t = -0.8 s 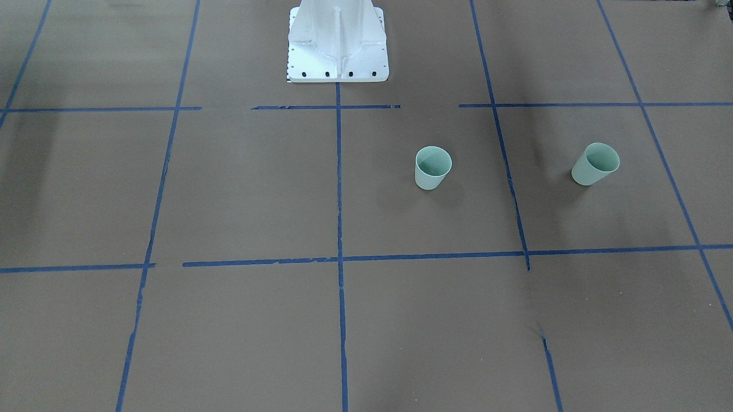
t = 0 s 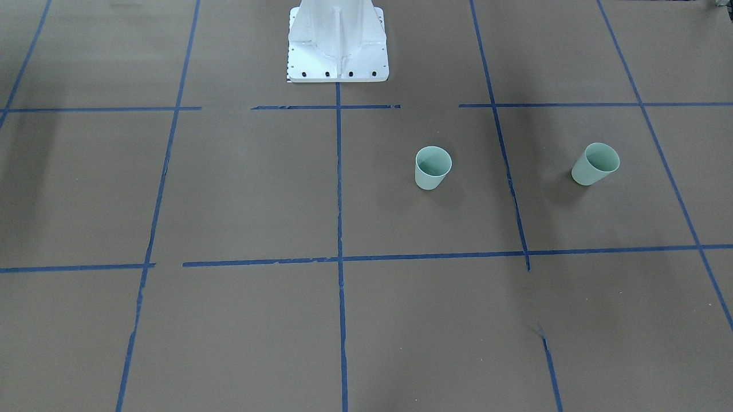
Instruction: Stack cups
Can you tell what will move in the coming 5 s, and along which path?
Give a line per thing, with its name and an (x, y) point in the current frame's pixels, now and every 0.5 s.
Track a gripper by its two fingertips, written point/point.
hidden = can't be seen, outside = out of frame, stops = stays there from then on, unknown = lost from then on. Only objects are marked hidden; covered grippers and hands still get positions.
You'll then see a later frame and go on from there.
mint green cup: (596, 164) (596, 164) (596, 164) (596, 164) (595, 164) (594, 164) (584, 154) (573, 144) (500, 149) (470, 150) (449, 150)
robot's left gripper: outside outside/(701, 153) (668, 170)/(631, 167) (648, 165)/(612, 164) (633, 164)/(600, 163) (610, 162)/(600, 162) (603, 159)/(601, 159) (586, 143)/(585, 143) (514, 145)/(513, 145) (460, 145)/(459, 146) (457, 146)/(456, 146)

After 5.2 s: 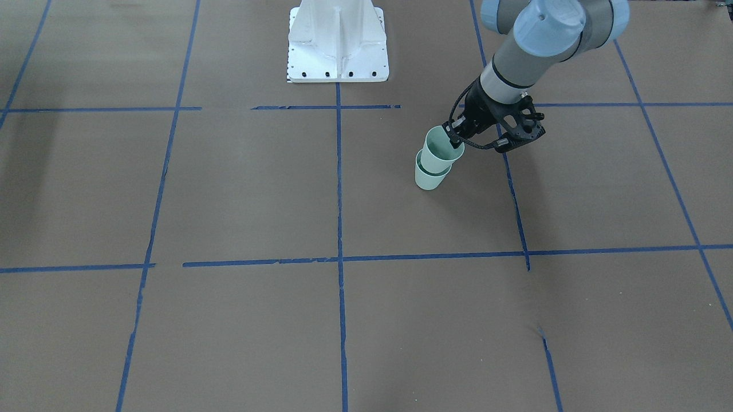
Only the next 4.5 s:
mint green cup: (441, 150) (438, 155) (436, 161) stops
robot's left gripper: (455, 144)/(453, 145) (453, 143)/(450, 145) (469, 142)/(445, 151) (537, 143)/(499, 147) (681, 141)/(637, 138) outside outside stops

